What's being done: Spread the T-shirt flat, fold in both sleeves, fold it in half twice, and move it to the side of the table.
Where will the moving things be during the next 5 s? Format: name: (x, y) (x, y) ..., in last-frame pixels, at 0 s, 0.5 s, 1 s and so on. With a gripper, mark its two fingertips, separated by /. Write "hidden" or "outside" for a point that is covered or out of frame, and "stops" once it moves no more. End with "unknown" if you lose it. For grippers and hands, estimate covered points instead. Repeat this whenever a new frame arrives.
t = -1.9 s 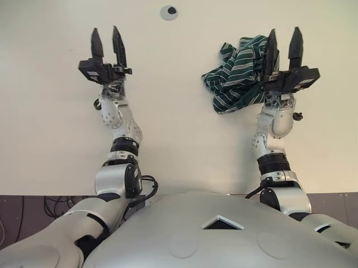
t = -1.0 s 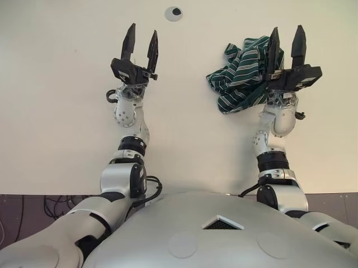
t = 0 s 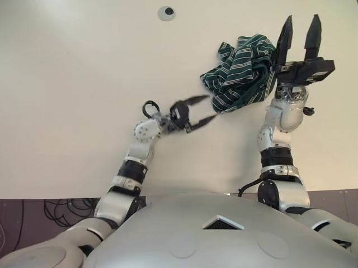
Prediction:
green striped T-shirt: (244, 74) (244, 74) (243, 75) (239, 80) (209, 113) (196, 121) (194, 127) (193, 129) (196, 122) (199, 83) (194, 21)
left gripper: (209, 96)/(217, 115) (219, 106)/(228, 123) (226, 110)/(229, 117) (225, 120)/(225, 124) (156, 127)/(155, 131) (134, 112)/(134, 116) (133, 111)/(133, 115) (134, 111)/(134, 115) (131, 101)/(132, 105) (126, 86)/(127, 90) outside
right gripper: (291, 15)/(316, 15) (283, 12)/(309, 10) (278, 13)/(304, 11) (280, 11)/(306, 8) (250, 69)/(268, 45) (226, 133)/(230, 114) (226, 132)/(230, 116) (224, 132)/(227, 122) (230, 114)/(232, 109) (242, 87)/(244, 82) outside

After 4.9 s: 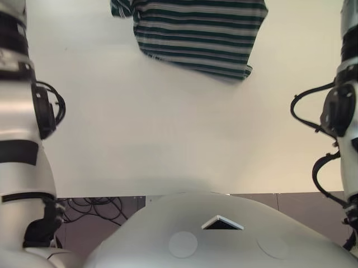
green striped T-shirt: (196, 25) (189, 3) (190, 71) (190, 126) (190, 127) (187, 117) (185, 108) (185, 108) (185, 109) (186, 108) (188, 107)
left gripper: outside outside outside (155, 189)/(154, 193) (155, 184)/(154, 189) (145, 116)/(147, 123) (136, 47)/(140, 58) (121, 83)/(126, 91) (106, 119)/(112, 123) (110, 125)/(114, 128) (126, 122)/(127, 124)
right gripper: outside outside outside (254, 174)/(255, 168) (253, 173)/(254, 162) (237, 121)/(238, 112) (220, 68)/(223, 61) (237, 47)/(248, 35) (254, 25)/(272, 8) (260, 20)/(281, 2) (267, 19)/(289, 3)

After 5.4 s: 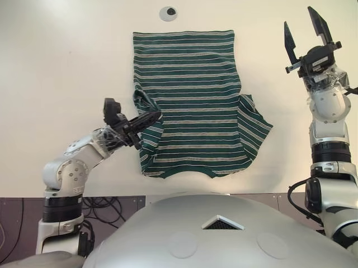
green striped T-shirt: (190, 106) (190, 106) (190, 106) (190, 105) (189, 105) (187, 104) (187, 104) (187, 104) (187, 111) (186, 120) (186, 129)
left gripper: (160, 112)/(161, 114) (169, 108)/(165, 105) (175, 102)/(166, 96) (170, 96)/(162, 90) (167, 93)/(159, 87) (159, 91)/(150, 85) (136, 139)/(138, 147) (141, 153)/(143, 165) (145, 164)/(146, 175) (147, 177)/(147, 186) (150, 190)/(148, 197)
right gripper: (285, 21)/(309, 6) (273, 82)/(286, 72) (264, 131)/(269, 125) (262, 133)/(265, 130) (241, 129)/(245, 126) (215, 130)/(220, 124) (247, 143)/(253, 130) (246, 166)/(247, 150) (248, 177)/(248, 163) (253, 185)/(253, 174) (258, 193)/(258, 184)

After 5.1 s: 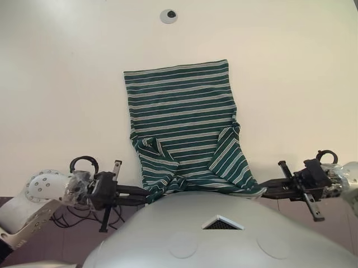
green striped T-shirt: (186, 131) (183, 111) (182, 97) (174, 90) (173, 90) (193, 107) (198, 124) (199, 127) stops
left gripper: (150, 193)/(149, 199) (132, 111)/(134, 116) (136, 84)/(138, 87) (122, 61)/(117, 63) (153, 106)/(153, 120) (150, 89)/(147, 104) (138, 71)/(138, 87) (155, 126)/(156, 142) (173, 163)/(171, 179) (181, 172)/(178, 182) (182, 176)/(181, 180)
right gripper: (260, 194)/(259, 186) (233, 108)/(236, 102) (222, 66)/(225, 63) (222, 44)/(235, 33) (212, 76)/(222, 55) (211, 138)/(212, 117) (204, 131)/(208, 104) (244, 144)/(249, 121) (260, 157)/(263, 137) (249, 164)/(248, 149) (240, 168)/(237, 161)

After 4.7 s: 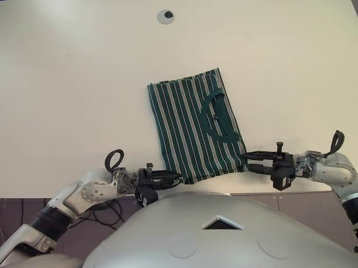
green striped T-shirt: (196, 127) (196, 131) (196, 143) (192, 130) (188, 117) (234, 101) (303, 82) stops
left gripper: (182, 175)/(180, 181) (179, 176)/(178, 181) (163, 164)/(162, 171) (145, 112)/(142, 118) (128, 60)/(121, 65) (116, 42)/(110, 48) (113, 40)/(116, 43) (105, 28)/(123, 30) (104, 26)/(123, 29) stops
right gripper: (244, 167)/(241, 155) (240, 171)/(238, 165) (242, 170)/(244, 162) (226, 127)/(233, 114) (210, 84)/(222, 65) (228, 97)/(237, 81) (291, 64)/(306, 53) (254, 36)/(276, 32) (242, 37)/(263, 31) (239, 38)/(260, 31) (235, 38)/(256, 31)

